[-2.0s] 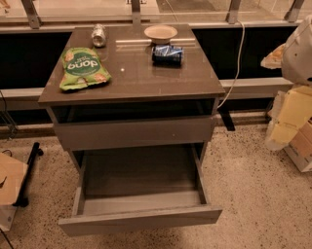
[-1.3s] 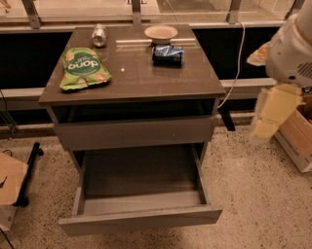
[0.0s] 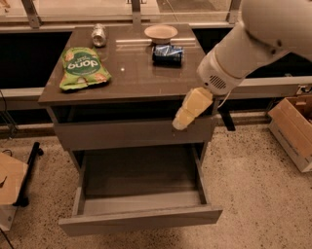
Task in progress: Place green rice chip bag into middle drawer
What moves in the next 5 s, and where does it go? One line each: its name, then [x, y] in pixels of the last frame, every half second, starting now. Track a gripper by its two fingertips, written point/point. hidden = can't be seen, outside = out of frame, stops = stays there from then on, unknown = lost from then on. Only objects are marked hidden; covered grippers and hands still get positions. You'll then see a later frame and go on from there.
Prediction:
robot gripper: [176, 127]/[205, 67] [172, 123]/[204, 65] [166, 121]/[201, 64] [142, 105]/[179, 56] [117, 89]/[157, 48] [108, 90]/[147, 50] [87, 87]/[126, 52] [70, 81]/[110, 50] [59, 79]/[99, 50] [59, 79]/[97, 52] [61, 77]/[98, 53]

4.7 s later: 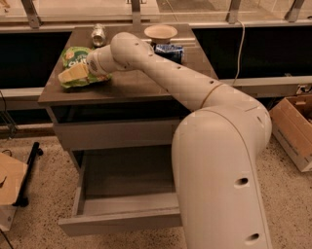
green rice chip bag: [84, 67] [83, 66] [83, 66] [83, 66] [83, 66] [83, 66] [84, 65] [88, 65] [91, 65] [90, 65] [86, 66]
robot gripper: [60, 79]/[97, 53] [62, 76]/[98, 53] [63, 75]/[98, 53] [63, 75]/[98, 53] [63, 75]/[98, 53] [63, 75]/[99, 52] [63, 75]/[98, 52] [64, 76]/[99, 52] [64, 77]/[101, 52] [67, 76]/[100, 53] [73, 73]/[93, 56]

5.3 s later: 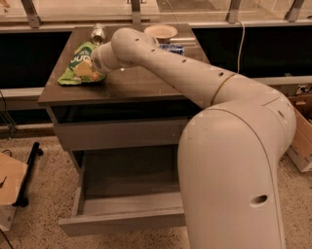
green rice chip bag: [84, 65] [83, 65] [83, 66] [86, 69] [86, 69] [98, 92] [109, 116] [127, 138] [144, 147] [151, 157] [158, 172]
robot gripper: [75, 71]/[86, 59] [77, 67]/[82, 61] [78, 65]/[83, 60] [81, 57]/[86, 53] [82, 52]/[88, 48] [95, 75]/[99, 71] [107, 97]/[111, 93] [127, 122]/[131, 118] [145, 135]/[148, 131] [152, 146]/[155, 143] [159, 162]/[162, 159]

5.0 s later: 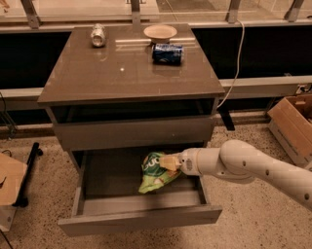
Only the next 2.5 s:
green rice chip bag: [158, 172] [158, 172] [162, 176] [166, 180] [168, 183] [168, 187]
robot gripper: [159, 162]/[162, 159] [159, 162]/[161, 159] [163, 165]/[165, 162] [167, 171]/[169, 168] [169, 174]/[171, 171] [167, 174]/[173, 170]

